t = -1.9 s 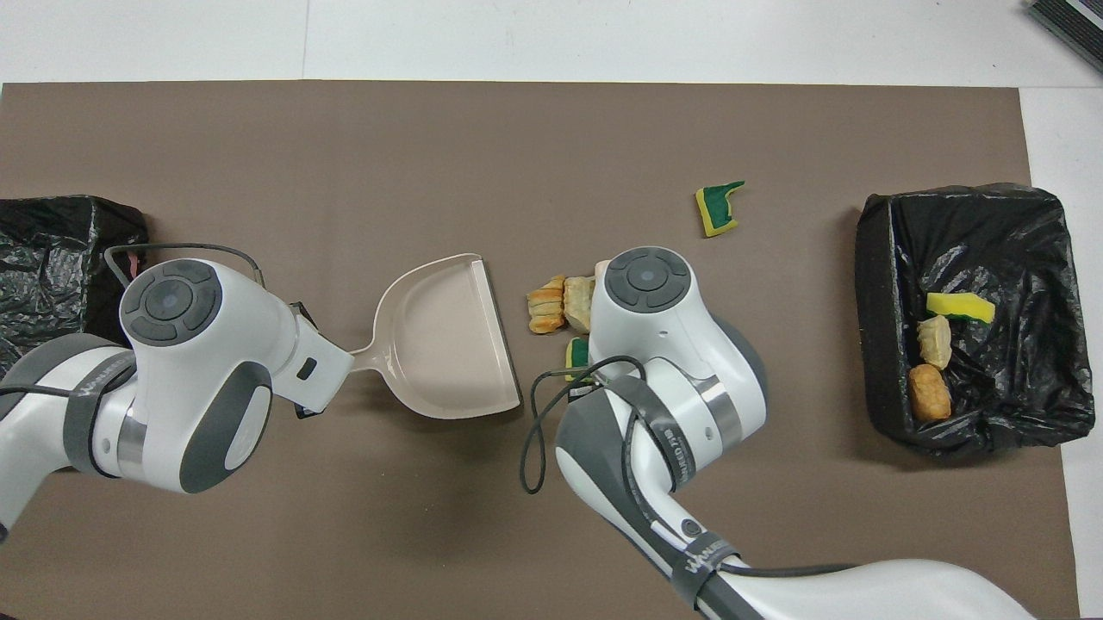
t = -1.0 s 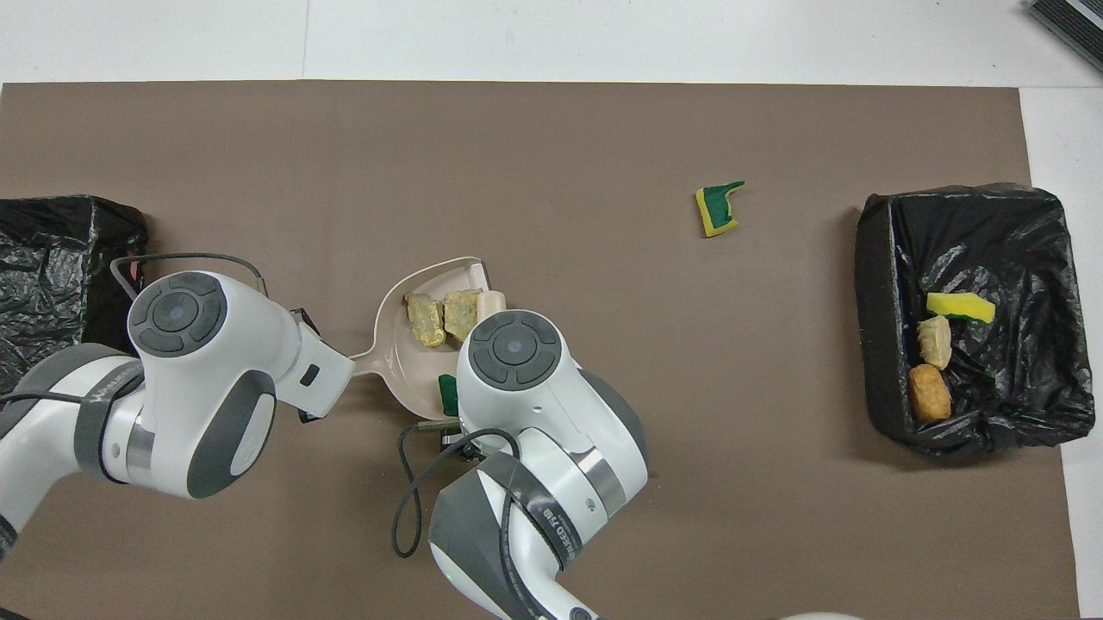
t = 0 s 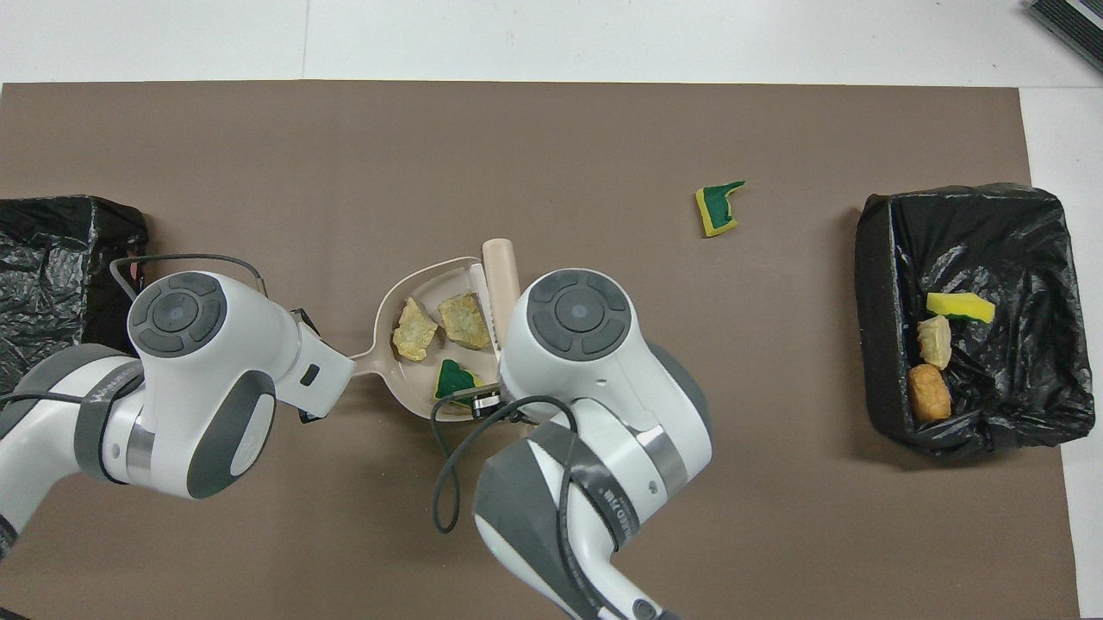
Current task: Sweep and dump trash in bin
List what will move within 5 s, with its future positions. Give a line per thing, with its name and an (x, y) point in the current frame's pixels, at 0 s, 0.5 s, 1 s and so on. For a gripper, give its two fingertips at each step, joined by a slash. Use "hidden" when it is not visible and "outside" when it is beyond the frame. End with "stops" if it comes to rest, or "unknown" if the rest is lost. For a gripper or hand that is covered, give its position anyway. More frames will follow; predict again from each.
beige dustpan: (422, 343) (422, 343) (422, 343) (422, 343) (422, 343) (422, 343) (422, 343) (422, 342) (419, 339) (384, 331) (248, 286)
beige hand brush: (515, 356) (647, 286) (786, 215) (761, 225) (618, 290) (531, 354) (471, 383) (475, 377) (496, 370) (505, 388) (497, 475)
striped croissant piece: (414, 329) (414, 329) (414, 329) (414, 329) (414, 329) (411, 329) (395, 332) (400, 330) (397, 328) (359, 323) (211, 285)
pale bread chunk: (462, 319) (462, 319) (462, 319) (462, 319) (462, 319) (457, 321) (424, 334) (428, 336) (430, 332) (396, 326) (255, 281)
green and yellow sponge chunk: (460, 384) (460, 384) (460, 384) (460, 384) (460, 384) (460, 384) hidden hidden (455, 374) (423, 371) (298, 326)
notched green and yellow sponge piece: (719, 207) hidden (758, 196) (727, 208) (586, 270) (508, 331) hidden hidden (453, 353) (421, 348) (289, 296)
left gripper: (331, 358)/(334, 377) (331, 358)/(334, 377) (331, 358)/(334, 377) (331, 358)/(334, 377) (331, 358)/(334, 377) (331, 358)/(334, 377) (331, 358)/(334, 377) (331, 358)/(334, 377) (328, 357)/(332, 376) (287, 360)/(293, 379) (134, 340)/(145, 359)
right gripper: (514, 403)/(533, 400) (649, 330)/(668, 324) (789, 256)/(808, 249) (764, 266)/(783, 260) (619, 333)/(638, 329) (530, 397)/(549, 394) (469, 427)/(488, 423) (472, 422)/(491, 418) (491, 418)/(510, 416) (498, 437)/(517, 436) (489, 520)/(508, 520)

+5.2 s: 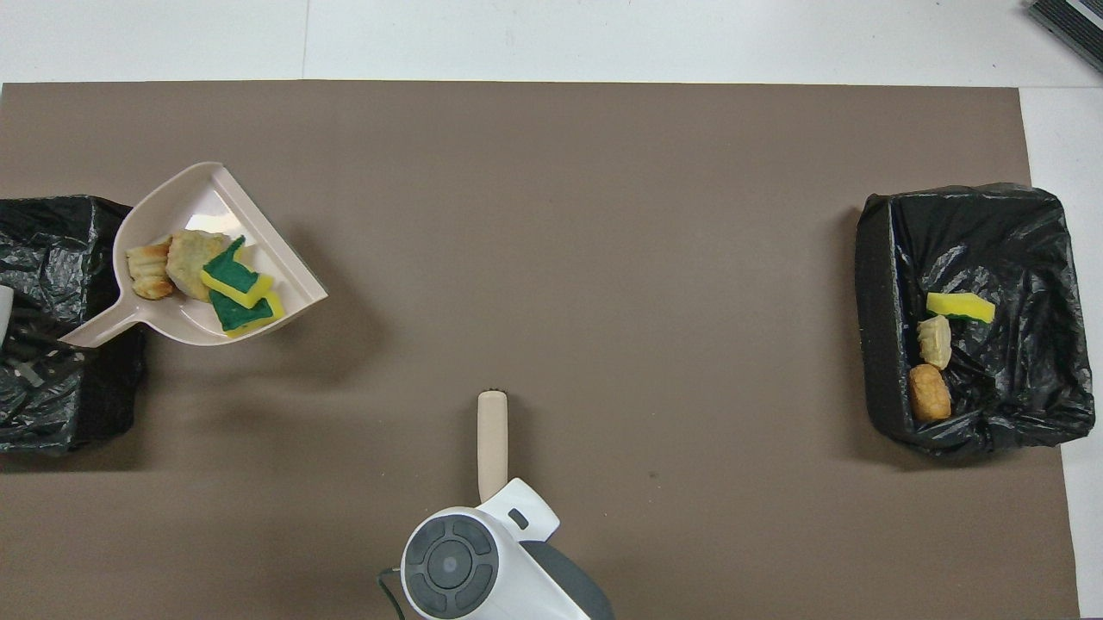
beige dustpan: (193, 267) (93, 267) (3, 279) hidden hidden hidden hidden (2, 265) (122, 232) (290, 187) (395, 219)
striped croissant piece: (150, 269) (109, 262) hidden hidden hidden (33, 296) (33, 296) (33, 296) hidden hidden hidden
pale bread chunk: (196, 262) (96, 261) (3, 272) hidden hidden hidden hidden hidden hidden hidden hidden
green and yellow sponge chunk: (246, 307) (146, 308) (48, 324) hidden hidden hidden hidden hidden hidden hidden hidden
notched green and yellow sponge piece: (234, 274) (130, 272) (29, 286) hidden hidden (38, 348) (38, 348) (38, 348) hidden hidden hidden
left gripper: (72, 331)/(84, 350) (31, 329)/(45, 348) outside outside outside outside outside outside outside (204, 286)/(225, 299) (333, 313)/(353, 321)
right gripper: (484, 555)/(503, 555) (489, 554)/(508, 554) (492, 552)/(511, 552) (489, 534)/(512, 535) (489, 489)/(524, 494) (688, 353)/(705, 331) (829, 283)/(837, 249) (990, 251)/(994, 215) (1069, 236)/(1073, 200) (1075, 236)/(1079, 200) (1070, 243)/(1074, 207)

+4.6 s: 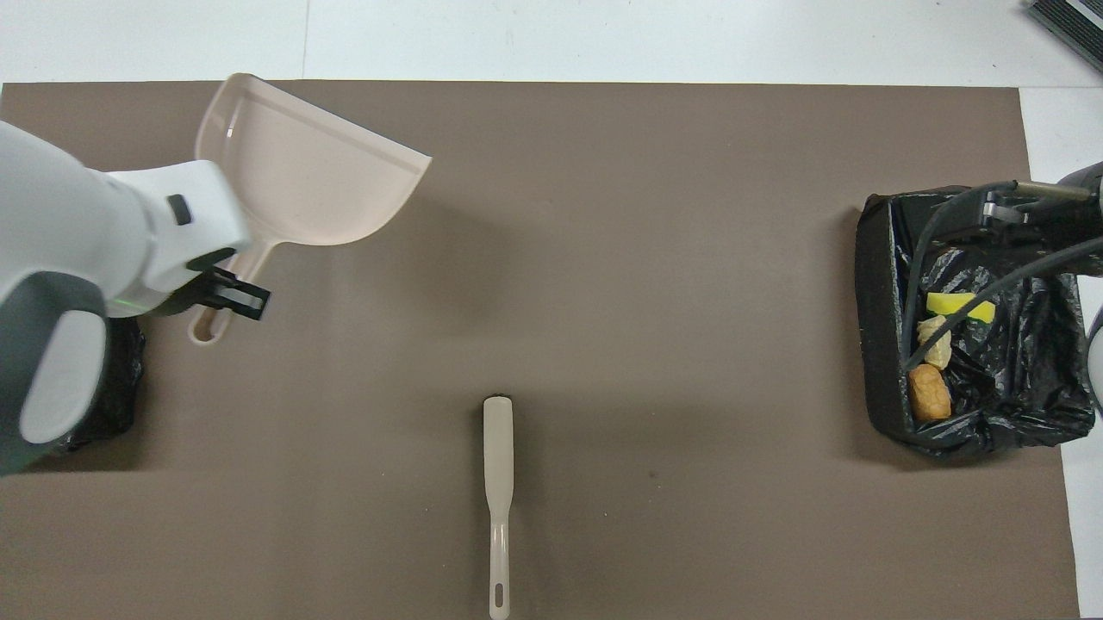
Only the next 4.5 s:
beige dustpan: (302, 188) (433, 231) (516, 262) (514, 272) stops
left gripper: (215, 288)/(236, 300) (381, 323)/(401, 329) (485, 348)/(504, 352) (484, 355)/(508, 358) (446, 337)/(479, 344) (340, 294)/(370, 310) (211, 289)/(236, 310) (34, 282)/(53, 312) outside outside
right gripper: (1075, 236)/(1079, 200) (1068, 247)/(1073, 210) (1062, 254)/(1067, 218) (1059, 256)/(1065, 220) (1063, 258)/(1068, 222) stops

